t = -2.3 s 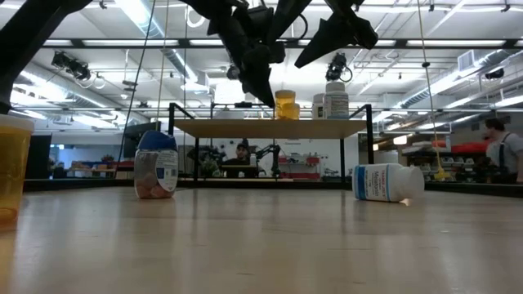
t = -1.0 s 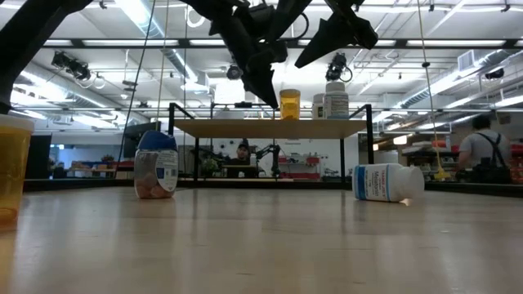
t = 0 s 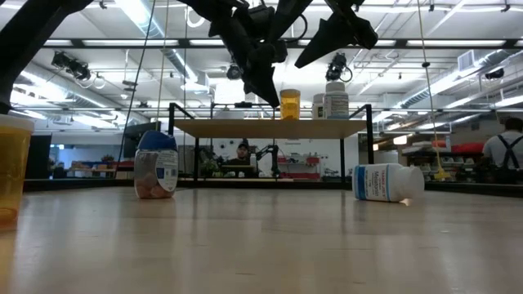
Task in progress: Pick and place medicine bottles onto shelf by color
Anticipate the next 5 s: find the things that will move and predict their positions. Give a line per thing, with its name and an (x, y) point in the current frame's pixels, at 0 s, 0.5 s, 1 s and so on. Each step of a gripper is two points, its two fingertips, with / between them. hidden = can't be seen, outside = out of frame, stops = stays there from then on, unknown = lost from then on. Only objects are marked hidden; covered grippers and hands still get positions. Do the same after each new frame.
clear tablet bottle with blue cap: (156, 166) (156, 166) (156, 166) (156, 166) (156, 166) (156, 166) (156, 166) (156, 166) (157, 166) (165, 150) (184, 123)
robot's left gripper: (278, 106)/(278, 106) (279, 105)/(279, 105) (227, 104)/(227, 103) (195, 72)/(200, 58) (165, 66)/(181, 47) (133, 101)/(166, 89) (134, 138)/(170, 128) (142, 153)/(176, 147) (148, 157)/(173, 153) (150, 155)/(171, 149) (198, 92)/(212, 80)
robot's right gripper: (272, 44)/(297, 66) (272, 44)/(297, 66) (272, 44)/(297, 67) (281, 50)/(310, 73) (345, 22)/(367, 43) (353, 18)/(371, 36) (347, 22)/(365, 39) stops

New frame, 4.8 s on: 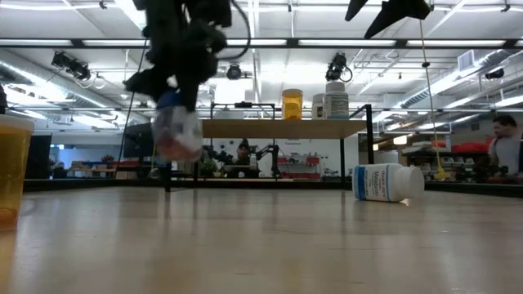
clear tablet bottle with blue cap: (177, 127) (196, 117) (216, 106) (233, 98) (240, 104) (245, 109) stops
robot's left gripper: (169, 125)/(187, 115) (209, 71)/(217, 61) (222, 70)/(228, 62) (232, 96)/(240, 92) (241, 98)/(249, 94) (241, 103)/(250, 100) (241, 103)/(250, 100) (243, 102)/(252, 98) (234, 78)/(244, 72) (264, 50)/(266, 36) (351, 57)/(354, 43)
robot's right gripper: (348, 22)/(365, 39) (348, 22)/(365, 39) (347, 22)/(365, 39) (347, 22)/(365, 39) (346, 25)/(364, 41) (346, 26)/(364, 42) (346, 26)/(364, 42) (346, 26)/(364, 42) (346, 27)/(364, 42) (376, 21)/(394, 39) outside/(453, 7)

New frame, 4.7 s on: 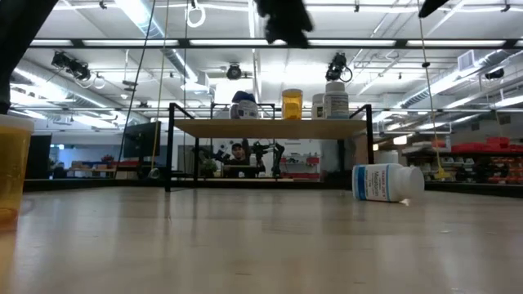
robot's left gripper: (304, 48)/(306, 31) (352, 88)/(353, 81) (323, 100)/(328, 92) (248, 63)/(251, 56) (234, 85)/(243, 78) (228, 100)/(241, 93) (233, 108)/(245, 104) (233, 101)/(244, 97) (235, 66)/(246, 59) (242, 43)/(253, 32) (239, 40)/(249, 28)
robot's right gripper: outside/(421, 19) outside/(462, 3) (442, 39)/(466, 56) (432, 114)/(448, 126) (409, 137)/(430, 151) (404, 137)/(428, 150) (408, 138)/(432, 152) (410, 139)/(433, 153) (406, 151)/(425, 156) (396, 191)/(418, 188) (387, 191)/(408, 188)

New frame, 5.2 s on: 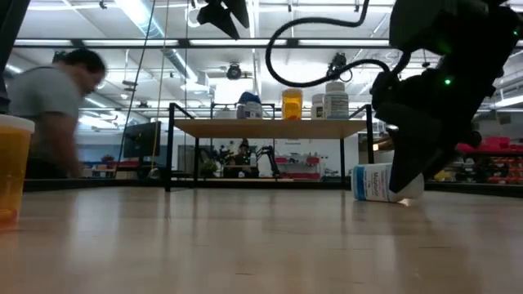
white melatonin bottle with blue stripe: (387, 183) (345, 135) (285, 11) (275, 4) (275, 3) (277, 1) (274, 3) (250, 0) (241, 0) (240, 0) (244, 17)
robot's left gripper: (238, 40)/(248, 28) (239, 37)/(249, 26) (253, 21)/(262, 6) (259, 21)/(269, 5) (260, 25)/(270, 9) (264, 30)/(275, 15) (257, 26)/(266, 12) (232, 9)/outside (225, 11)/(233, 1) (228, 6)/outside (218, 14)/(226, 5)
robot's right gripper: (392, 191)/(406, 190) (356, 141)/(366, 144) (294, 10)/(304, 23) (284, 1)/(292, 15) outside outside outside outside outside outside outside/(253, 1)

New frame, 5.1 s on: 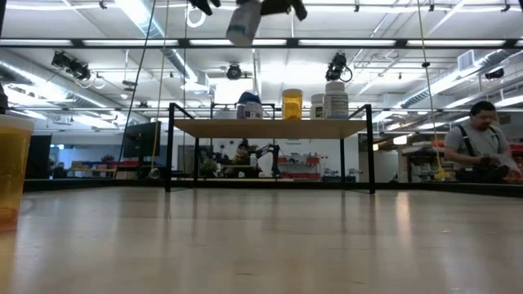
white melatonin bottle with blue stripe: (245, 21) (250, 73) (250, 83) (251, 92) (251, 97) (252, 99) stops
robot's left gripper: (213, 14)/(220, 6) (201, 13)/(208, 5) (204, 12)/(212, 4) (204, 11)/(213, 3) (204, 11)/(212, 3) (204, 11)/(213, 2) (204, 11)/(213, 2) (204, 11)/(213, 2) (209, 9)/(218, 1) (229, 18)/(237, 10) (262, 54)/(269, 49)
robot's right gripper: (239, 2)/(249, 14) (240, 58)/(251, 63) (243, 68)/(253, 73) (236, 80)/(247, 84) (240, 83)/(251, 87) (241, 83)/(253, 87) (240, 82)/(252, 86) (237, 81)/(249, 85) (245, 45)/(256, 52) (286, 58)/(296, 63) (340, 36)/(350, 41)

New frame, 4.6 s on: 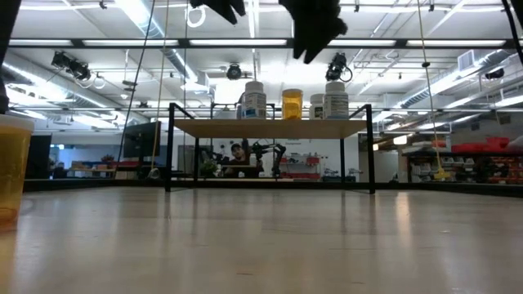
robot's left gripper: (234, 23)/(242, 15) (265, 65)/(271, 60) (265, 85)/(270, 83) (258, 87)/(263, 85) (256, 88)/(261, 87) (256, 86)/(261, 85) (251, 64)/(257, 61) (207, 27)/(210, 16) (118, 5)/outside (101, 12)/outside (74, 1)/outside
robot's right gripper: (295, 58)/(305, 63) (343, 27)/(354, 34) (355, 3)/(368, 15) (351, 7)/(363, 17) (348, 7)/(360, 17) (346, 9)/(359, 17) (342, 12)/(355, 19) (338, 11)/(351, 17) outside outside outside

